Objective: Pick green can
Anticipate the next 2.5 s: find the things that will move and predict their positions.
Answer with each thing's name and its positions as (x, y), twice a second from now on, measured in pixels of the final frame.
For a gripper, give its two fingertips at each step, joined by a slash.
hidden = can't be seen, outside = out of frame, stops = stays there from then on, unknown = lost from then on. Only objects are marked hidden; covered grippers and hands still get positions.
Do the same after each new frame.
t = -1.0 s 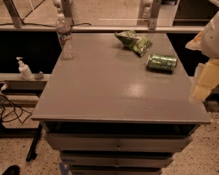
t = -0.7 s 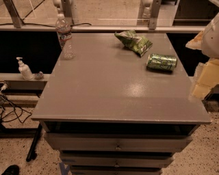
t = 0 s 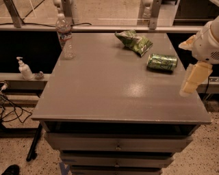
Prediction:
green can: (162, 62) (162, 62) (162, 62) (162, 62) (163, 59) (163, 56)
robot gripper: (183, 94)/(179, 46) (172, 88)/(169, 46) (162, 81)/(163, 43) (158, 76)/(160, 46) (158, 70)/(159, 50) (158, 65)/(159, 52)

